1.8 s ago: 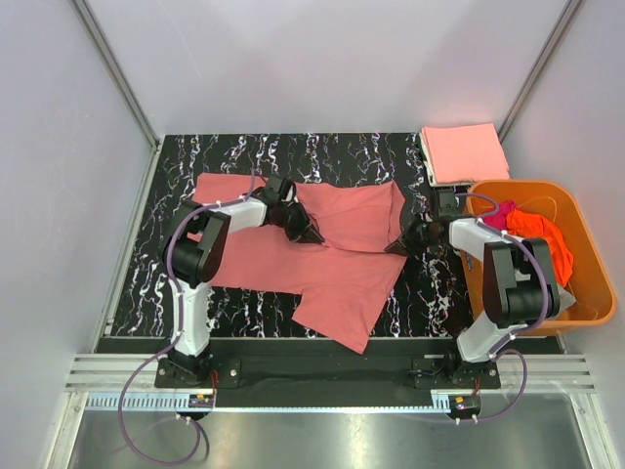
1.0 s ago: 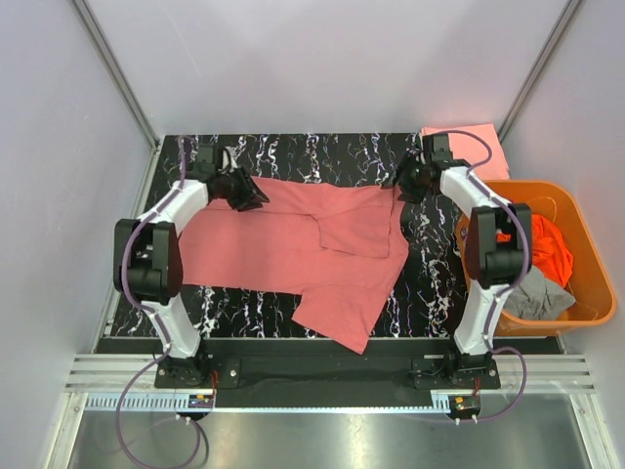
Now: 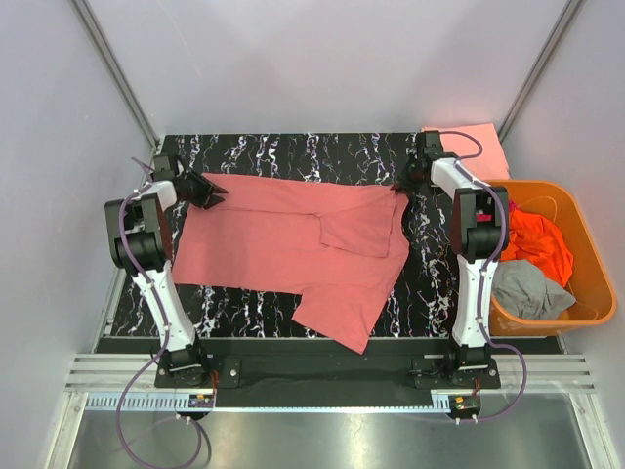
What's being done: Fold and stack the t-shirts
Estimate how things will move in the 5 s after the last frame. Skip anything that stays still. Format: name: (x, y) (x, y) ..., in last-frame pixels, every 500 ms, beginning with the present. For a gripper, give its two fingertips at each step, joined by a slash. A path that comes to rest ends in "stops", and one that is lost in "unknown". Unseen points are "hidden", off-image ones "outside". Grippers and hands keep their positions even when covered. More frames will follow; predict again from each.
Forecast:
robot's left gripper: (223, 198)/(226, 192) (217, 198)/(219, 191) (202, 190)/(208, 181) (207, 241)/(214, 232) (186, 283)/(196, 268) (184, 293)/(192, 280) (178, 281)/(185, 267) (180, 281)/(186, 270) (184, 275)/(185, 273) stops
robot's right gripper: (393, 188)/(395, 190) (402, 185)/(403, 186) (399, 177)/(416, 186) (402, 205)/(423, 216) (371, 269)/(393, 275) (372, 280)/(394, 287) (372, 283)/(393, 289) (372, 285)/(393, 293) (375, 293)/(392, 302) (377, 314)/(390, 322) (371, 319)/(381, 327)

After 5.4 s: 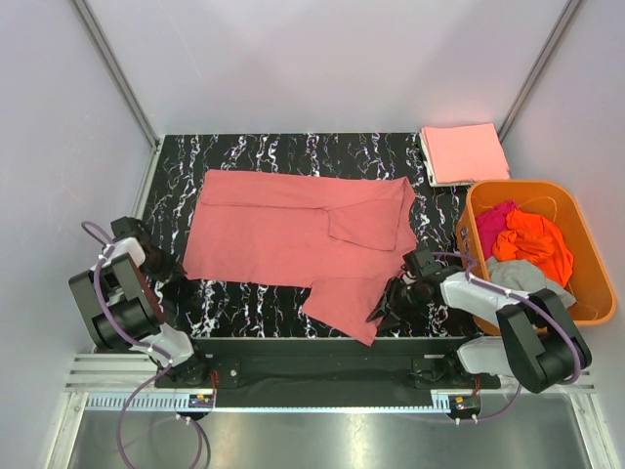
salmon-red t-shirt: (306, 243) (306, 243) (307, 245) (307, 247) (306, 242) (305, 229) (305, 220) stops
robot's left gripper: (186, 275)/(186, 275) (186, 275)/(186, 275) (187, 278)/(187, 278) (181, 277)/(181, 277) (185, 271)/(185, 271) (188, 245)/(188, 245) (194, 216)/(194, 216) (198, 210)/(198, 210) (200, 213)/(200, 213) (186, 211)/(195, 198) (222, 223)/(231, 214)
robot's right gripper: (368, 321)/(378, 328) (377, 322)/(377, 322) (382, 322)/(382, 322) (386, 323)/(386, 323) (383, 289)/(383, 289) (394, 235)/(394, 235) (395, 214)/(395, 214) (395, 208)/(395, 208) (393, 205)/(393, 205) (397, 188)/(410, 198) (357, 201)/(374, 209)

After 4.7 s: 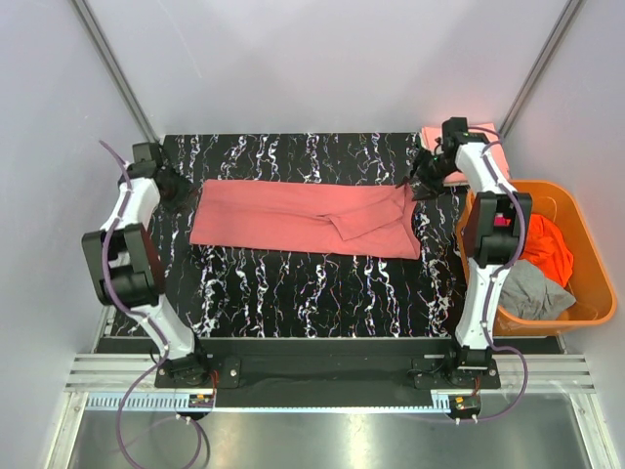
robot's left gripper: (189, 207)/(199, 196) (227, 225)/(235, 217) (225, 232)/(232, 225) (225, 235)/(231, 227) (225, 235)/(231, 227) (223, 227)/(230, 219) (222, 232)/(228, 224) (216, 234)/(222, 226) (214, 234)/(220, 226) (207, 235)/(213, 226) (199, 209)/(205, 200)
robot's right gripper: (396, 187)/(411, 199) (340, 215)/(347, 217) (329, 225)/(329, 225) (326, 222)/(326, 222) (323, 215)/(323, 215) (368, 215)/(377, 217) (390, 247)/(390, 247) (404, 252)/(404, 252) (411, 254)/(411, 254) (411, 254)/(411, 255) (408, 198)/(420, 205)

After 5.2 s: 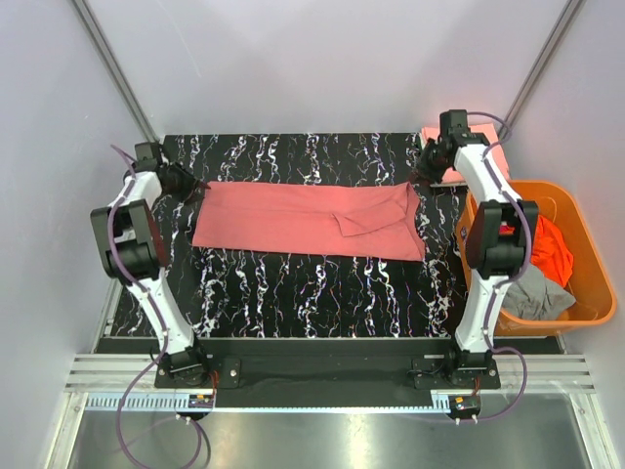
salmon-red t-shirt: (309, 219) (309, 219) (309, 219) (310, 218) (312, 218) (312, 218) (312, 218) (308, 224) (303, 234) (301, 235) (298, 230)
robot's left gripper: (205, 196)/(209, 188) (218, 192)/(221, 185) (219, 188)/(221, 180) (215, 188)/(217, 178) (196, 182)/(204, 168) (225, 213)/(231, 207) (210, 229)/(214, 226) (202, 248)/(204, 246) (197, 284)/(204, 275) (194, 258)/(213, 242) (209, 247)/(232, 235)
robot's right gripper: (409, 178)/(414, 181) (399, 177)/(399, 177) (406, 191)/(406, 191) (411, 194)/(411, 194) (419, 185)/(427, 191) (403, 195)/(419, 204) (401, 216)/(416, 225) (397, 216)/(413, 225) (381, 219)/(405, 236) (363, 214)/(387, 232) (357, 205)/(383, 218)

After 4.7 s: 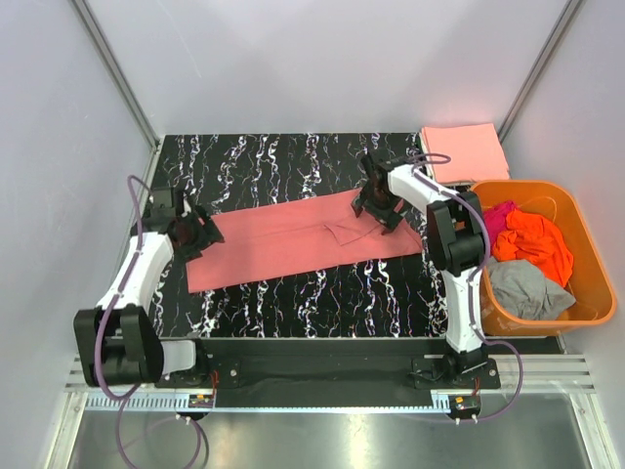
salmon-red t-shirt: (301, 235) (295, 225) (299, 221) (303, 223) (329, 244) (338, 251) (333, 245) (329, 240) (335, 240) stops
robot's left gripper: (203, 254)/(223, 241) (219, 238)/(242, 230) (226, 242)/(251, 238) (232, 256)/(255, 249) (289, 300)/(314, 296) (307, 298)/(331, 295) (272, 266)/(294, 258) (298, 280)/(319, 273) (318, 289)/(339, 281) (302, 295)/(323, 290) (277, 319)/(295, 317)
robot's right gripper: (359, 217)/(384, 233) (352, 184)/(379, 191) (350, 156)/(378, 165) (360, 168)/(392, 175) (357, 185)/(387, 189) (348, 190)/(375, 192) (329, 183)/(355, 180) (318, 170)/(345, 166) (353, 183)/(386, 184) (370, 271)/(396, 276) (371, 310)/(387, 318)

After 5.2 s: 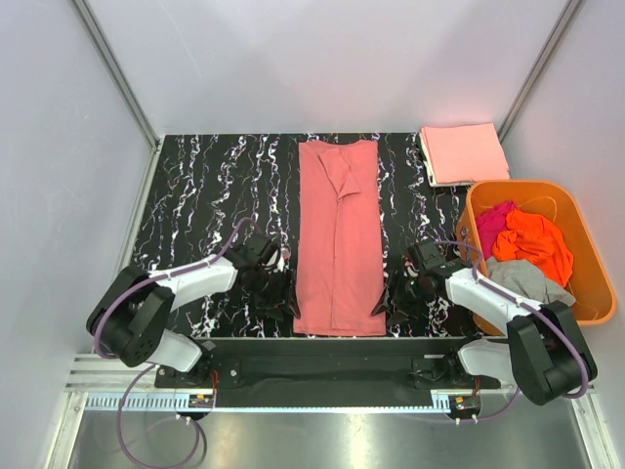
salmon-red t-shirt: (340, 239) (340, 239) (340, 239) (340, 239) (340, 240) (336, 246) (335, 242) (335, 230) (335, 216) (335, 211) (335, 210)
robot's left gripper: (283, 319)/(300, 316) (292, 322)/(306, 319) (294, 326)/(305, 323) (294, 327)/(303, 324) (296, 328)/(296, 328) (290, 338)/(290, 338) (289, 339)/(289, 339) (304, 282)/(304, 282) (300, 232)/(300, 232) (299, 217)/(299, 217) (300, 218)/(301, 217)
robot's right gripper: (372, 314)/(387, 322) (372, 316)/(385, 323) (373, 317)/(383, 325) (378, 323)/(386, 329) (382, 326)/(382, 326) (384, 329)/(384, 329) (380, 335)/(380, 335) (371, 285)/(371, 285) (377, 220)/(377, 220) (378, 213)/(378, 213) (376, 213)/(377, 213)

